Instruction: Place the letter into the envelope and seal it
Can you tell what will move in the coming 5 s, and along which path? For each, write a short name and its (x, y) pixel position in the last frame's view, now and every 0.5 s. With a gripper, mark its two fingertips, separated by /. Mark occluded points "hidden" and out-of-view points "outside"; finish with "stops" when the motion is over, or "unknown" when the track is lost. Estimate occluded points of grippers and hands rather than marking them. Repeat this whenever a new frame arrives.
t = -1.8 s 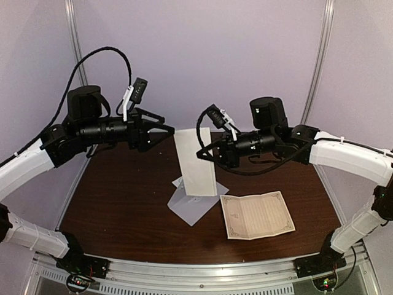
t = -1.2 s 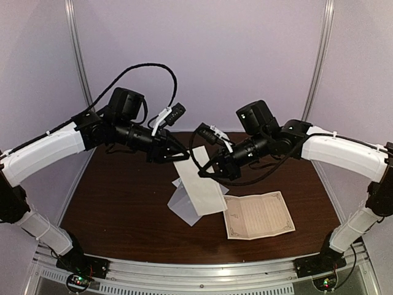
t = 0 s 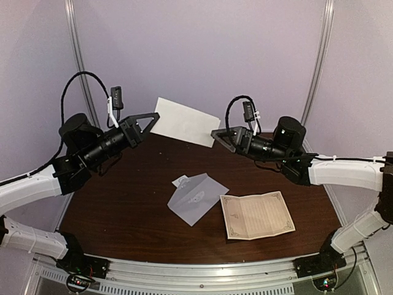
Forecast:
folded white letter: (185, 122) (192, 120) (195, 127) (197, 156) (191, 181) (187, 190) (186, 191) (179, 186) (136, 149) (129, 149) (130, 151)
robot's left gripper: (158, 115)/(158, 115) (162, 112)/(162, 112) (147, 122)/(158, 121) (168, 137)/(176, 151) (180, 161)/(184, 172) (180, 188)/(180, 191) (182, 187)/(182, 189) (178, 179)/(178, 179) (131, 144)/(131, 144) (125, 146)/(125, 146) (127, 147)/(127, 147)
robot's right gripper: (213, 133)/(218, 136) (212, 124)/(212, 125) (211, 118)/(211, 118) (209, 153)/(209, 153) (198, 178)/(198, 178) (193, 180)/(193, 180) (195, 184)/(195, 184) (191, 184)/(197, 177) (192, 171)/(209, 169) (177, 201)/(194, 199) (168, 216)/(182, 211)

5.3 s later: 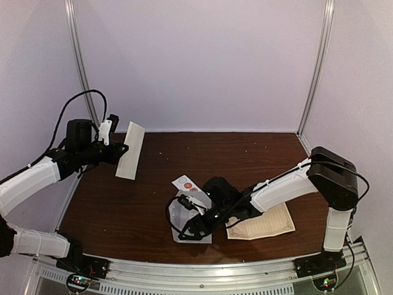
folded white letter: (131, 151) (143, 158) (168, 198) (168, 211) (168, 215) (167, 217) (168, 218) (169, 218) (167, 218) (166, 215) (165, 212)
pale gray envelope: (192, 218) (192, 222) (192, 222) (192, 222) (192, 222) (192, 222) (189, 221) (185, 221) (183, 220) stops
robot's left gripper: (127, 148)/(127, 148) (138, 154)/(138, 154) (165, 193)/(165, 193) (163, 205)/(163, 205) (163, 210)/(163, 210) (162, 212)/(162, 212) (162, 213)/(162, 213) (163, 215)/(163, 215) (161, 213)/(161, 213) (161, 208)/(161, 208) (160, 206)/(160, 206)
robot's right gripper: (179, 239)/(189, 232) (182, 228)/(193, 221) (196, 219)/(212, 217) (198, 220)/(214, 220) (199, 221)/(214, 222) (197, 220)/(211, 222) (194, 220)/(208, 221) (191, 220)/(205, 222) stops

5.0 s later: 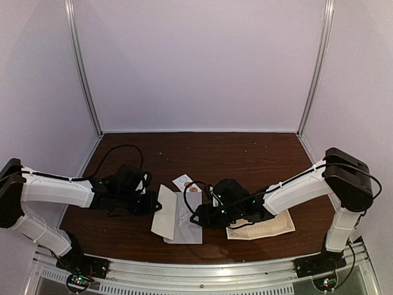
folded white letter: (165, 212) (164, 212) (165, 216) (166, 217) (167, 218) stops
pale gray envelope: (181, 218) (181, 218) (181, 219) (180, 219) (178, 219) (177, 219) (174, 219) stops
robot's left gripper: (160, 206)/(160, 206) (160, 206)/(160, 206) (159, 211)/(159, 211) (161, 213)/(161, 213) (164, 214)/(164, 214) (167, 215)/(167, 215) (167, 216)/(169, 215) (155, 213)/(167, 212) (157, 215)/(164, 214) (155, 218)/(163, 217) (156, 220)/(161, 219)
robot's right gripper: (191, 221)/(204, 223) (191, 221)/(204, 223) (190, 221)/(203, 223) (188, 221)/(201, 223) (187, 221)/(199, 223) (185, 221)/(198, 223) (185, 221)/(198, 223) (190, 223)/(203, 225) (191, 224)/(204, 226) (190, 226)/(200, 227) (187, 226)/(194, 227)

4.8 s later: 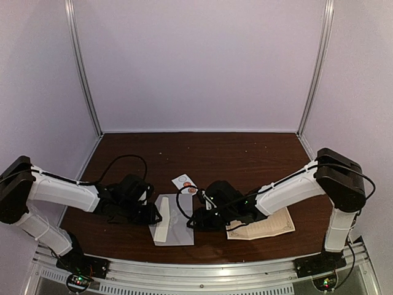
folded white letter: (168, 219) (169, 219) (171, 219) (175, 219) stops
robot's left gripper: (155, 219)/(161, 219) (157, 220)/(161, 219) (160, 220)/(163, 220) (164, 220)/(167, 220) (167, 221)/(170, 221) (161, 218)/(167, 218) (160, 213)/(167, 213) (161, 207)/(168, 206) (164, 207)/(171, 206) (169, 207)/(174, 206) (170, 207)/(175, 206)
robot's right gripper: (188, 226)/(196, 227) (186, 226)/(193, 227) (187, 226)/(193, 227) (187, 226)/(192, 227) (186, 226)/(192, 227) (187, 226)/(197, 227) (191, 218)/(202, 219) (188, 214)/(198, 215) (186, 213)/(194, 213) stops

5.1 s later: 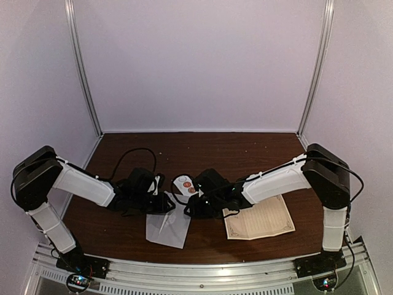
beige letter sheet with ornate border: (257, 216) (257, 216) (257, 216) (257, 216) (257, 216) (257, 216) (257, 216) (257, 216) (247, 215) (221, 215) (204, 217)
robot's left gripper: (170, 207)/(175, 206) (166, 204)/(172, 203) (166, 210)/(172, 209) (171, 210)/(176, 209) (162, 204)/(171, 203) (128, 157)/(147, 155) (118, 153)/(137, 153) (118, 153)/(137, 154) (118, 154)/(137, 155) (120, 156)/(138, 157) (145, 184)/(159, 181)
robot's right gripper: (185, 212)/(193, 212) (189, 213)/(198, 213) (189, 215)/(196, 216) (186, 215)/(192, 216) (186, 211)/(197, 212) (217, 196)/(240, 194) (213, 200)/(237, 196) (219, 210)/(238, 206) (232, 206)/(232, 206) (191, 200)/(192, 200) (185, 183)/(206, 184)

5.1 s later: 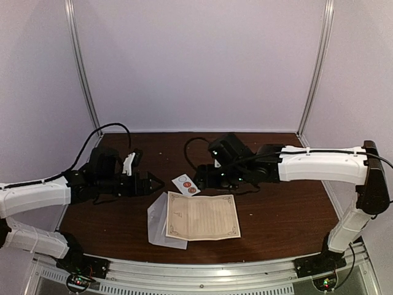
beige letter sheet with ornate border: (203, 217) (203, 217) (205, 214) (205, 205) (195, 152) (209, 138) (211, 140) (213, 141) (215, 139) (216, 148) (220, 150)
robot's left gripper: (149, 187)/(164, 184) (159, 209)/(171, 205) (167, 213)/(173, 212) (182, 198)/(182, 198) (178, 152)/(178, 152) (171, 139)/(171, 139) (171, 138)/(171, 138) (172, 138)/(172, 138) (173, 138)/(176, 142) (133, 110)/(142, 111) (143, 137)/(157, 134)
robot's right gripper: (195, 180)/(215, 181) (225, 191)/(242, 194) (224, 187)/(241, 191) (233, 172)/(252, 180) (245, 151)/(256, 158) (240, 156)/(248, 159) (241, 155)/(241, 156) (240, 153)/(240, 153) (241, 149)/(241, 149) (239, 153)/(239, 153) (238, 153)/(238, 153)

